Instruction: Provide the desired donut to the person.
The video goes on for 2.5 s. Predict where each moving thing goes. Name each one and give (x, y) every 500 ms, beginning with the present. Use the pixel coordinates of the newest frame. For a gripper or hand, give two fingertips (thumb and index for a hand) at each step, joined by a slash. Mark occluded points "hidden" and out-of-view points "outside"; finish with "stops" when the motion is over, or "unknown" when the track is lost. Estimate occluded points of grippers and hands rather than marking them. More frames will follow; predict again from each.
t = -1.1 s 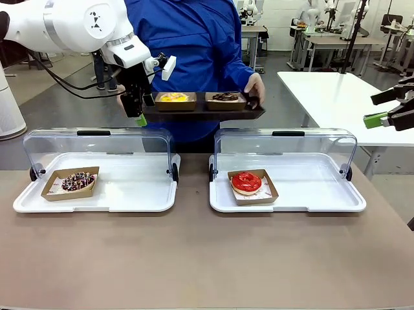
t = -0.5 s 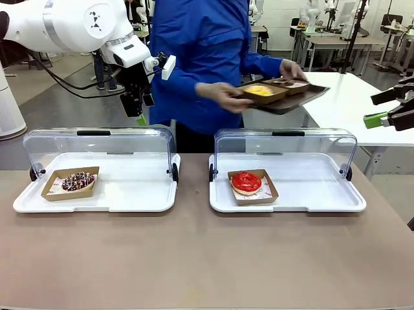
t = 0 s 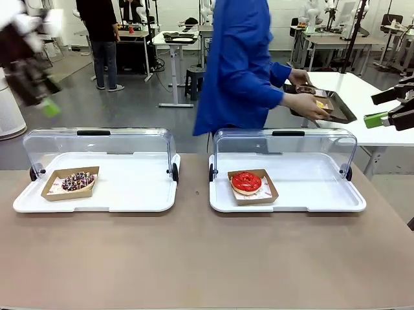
black serving tray: (319, 103) (345, 116) (350, 116) stops
yellow donut in paper box: (317, 105) hidden hidden (355, 119) stops
chocolate donut in paper box: (309, 93) (334, 105) (338, 106) stops
hand on the left: (329, 114)/(326, 119) (366, 125)/(362, 130) (369, 120)/(370, 131) (354, 121)/(355, 135) (310, 133)/(308, 145) (266, 144)/(261, 154)
hand on the right: (301, 84)/(312, 87) (320, 92)/(325, 94) outside outside outside (281, 125)/(285, 128)
robot's left gripper: (58, 114)/(61, 94) (12, 147)/(10, 126) outside outside stops

